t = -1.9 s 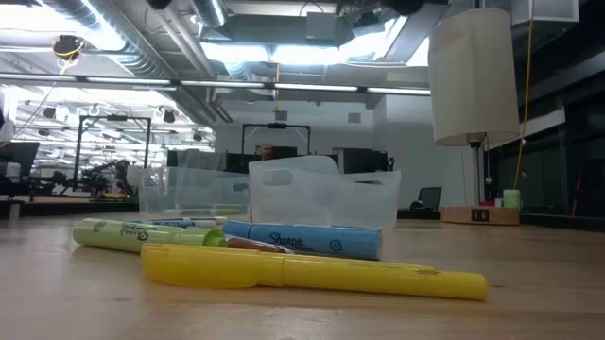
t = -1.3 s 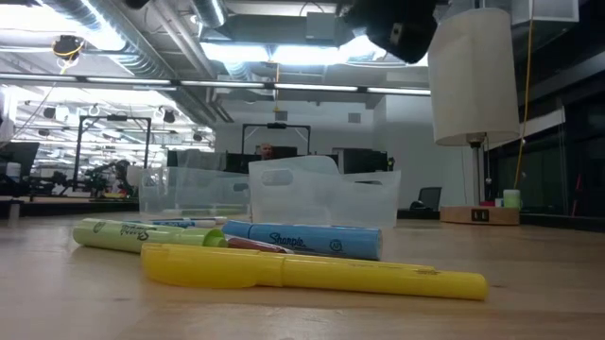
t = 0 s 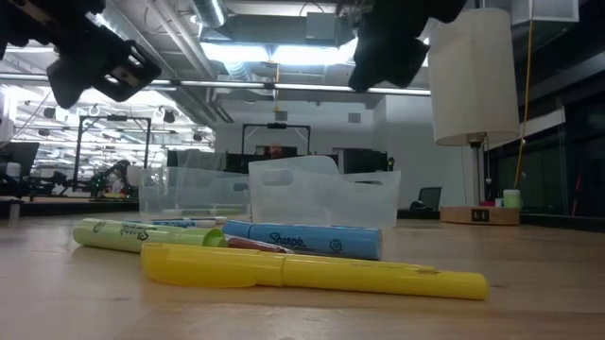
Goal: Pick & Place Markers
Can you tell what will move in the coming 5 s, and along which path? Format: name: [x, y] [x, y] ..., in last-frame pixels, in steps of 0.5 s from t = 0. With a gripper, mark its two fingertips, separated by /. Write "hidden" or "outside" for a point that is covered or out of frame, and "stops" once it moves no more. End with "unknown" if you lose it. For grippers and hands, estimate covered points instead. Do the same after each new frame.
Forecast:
green Sharpie highlighter: [149, 237] [149, 237] [149, 237] [149, 237] [149, 237] [149, 237] [149, 237] [149, 237] [149, 237] [142, 237] [133, 236]
robot's left gripper: [70, 107]/outside [88, 120]/[16, 90] [101, 149]/[31, 132] [117, 200]/[53, 197] [132, 196]/[72, 197] [138, 211]/[82, 215] [136, 242]/[78, 251] [136, 244]/[80, 253] [112, 249]/[83, 253] [97, 252]/[76, 254] [91, 241]/[70, 242]
robot's right gripper: [360, 60]/[351, 91] [315, 131]/[319, 144] [323, 154]/[328, 161] [326, 178]/[331, 181] [303, 190]/[313, 194] [300, 228]/[311, 225] [302, 234]/[312, 230] [300, 254]/[311, 247] [308, 255]/[311, 252] [309, 257]/[313, 254] [304, 250]/[308, 247]

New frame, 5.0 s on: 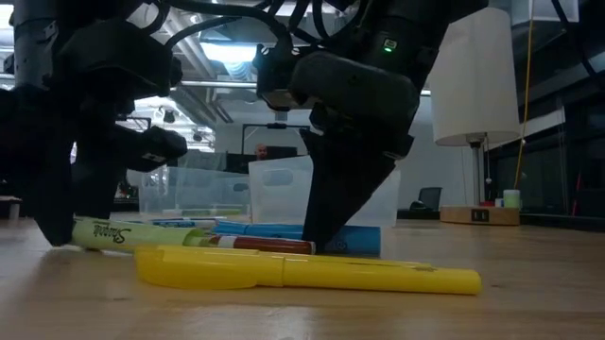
green Sharpie highlighter: [133, 236] [148, 178] [157, 125] [164, 83] [163, 77] [164, 71] [168, 64] stops
blue Sharpie highlighter: [298, 237] [300, 212] [321, 149] [342, 92] hidden hidden hidden hidden hidden hidden hidden
robot's left gripper: [91, 241]/[70, 242] [116, 187]/[97, 185] [119, 136]/[104, 133] [134, 103]/[121, 99] [134, 98]/[122, 93] [137, 92]/[125, 87] [137, 89]/[125, 83] stops
robot's right gripper: [304, 250]/[308, 247] [311, 223]/[314, 220] [333, 180]/[333, 178] [370, 76]/[367, 80] outside outside outside outside outside outside outside

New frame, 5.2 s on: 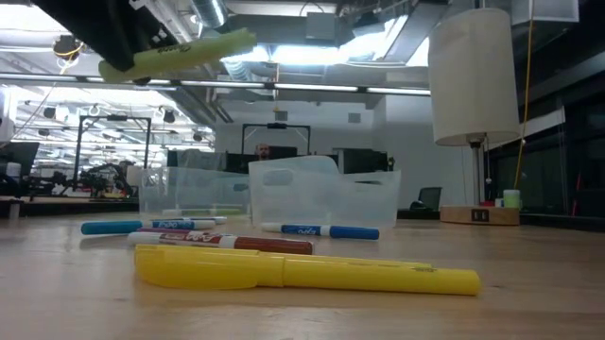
green Sharpie highlighter: [177, 56] [210, 0] hidden hidden hidden hidden hidden hidden hidden hidden hidden
robot's left gripper: [145, 81]/[135, 73] [209, 14]/[201, 2] outside outside outside outside outside outside outside outside outside

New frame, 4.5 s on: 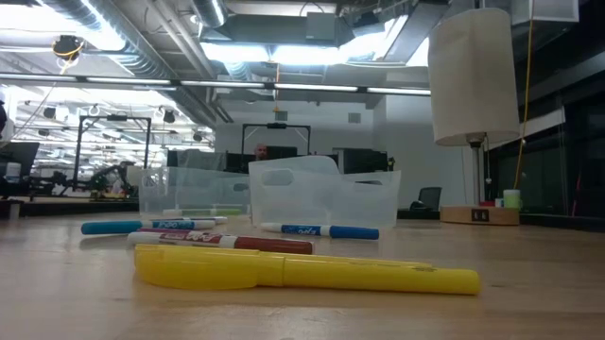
green Sharpie highlighter: hidden hidden hidden hidden [259, 1] [269, 4] [278, 22] [292, 48] [306, 68] [322, 83] [315, 80]
robot's left gripper: outside outside outside [229, 1]/outside [216, 37]/[220, 22] [213, 53]/[219, 40] [207, 72]/[215, 62] [206, 77]/[214, 68] stops
robot's right gripper: outside outside outside outside outside outside/[267, 0] [271, 20]/[275, 25] [285, 50]/[288, 54] [298, 69]/[301, 73] [316, 88]/[318, 91] [306, 82]/[308, 85]

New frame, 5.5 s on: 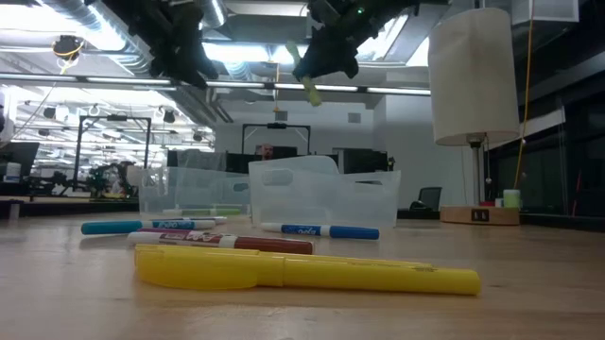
green Sharpie highlighter: [303, 74] [285, 78] [281, 74] [281, 73] [281, 72] [276, 60] [270, 39] [267, 21] [272, 20] [320, 11] hidden
robot's left gripper: [206, 88]/[215, 80] [219, 100]/[228, 91] [217, 101]/[226, 93] [211, 104]/[221, 97] [211, 105]/[221, 97] [233, 83]/[239, 70] [246, 57]/[247, 40] [251, 41]/[249, 22] stops
robot's right gripper: [296, 74]/[298, 77] [276, 80]/[279, 83] [272, 70]/[275, 74] [274, 71]/[277, 75] [274, 70]/[277, 74] [270, 59]/[273, 62] [264, 30]/[266, 35] [262, 16]/[263, 22] [260, 11]/[261, 17] outside/[301, 8] outside

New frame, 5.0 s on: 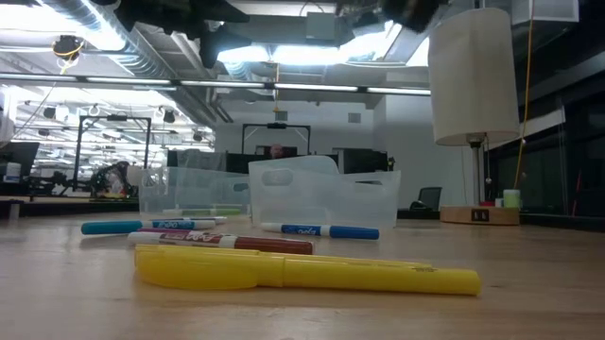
robot's left gripper: [251, 42]/[249, 21] [251, 42]/[249, 21] [251, 42]/[249, 21] [251, 42]/[249, 21] [251, 42]/[249, 21] [251, 42]/[249, 21] [251, 41]/[250, 20] [251, 41]/[250, 20] [252, 34]/[248, 11] [256, 10]/outside outside
robot's right gripper: outside outside outside outside outside outside outside outside outside [483, 66]/[478, 72] [435, 70]/[431, 75]

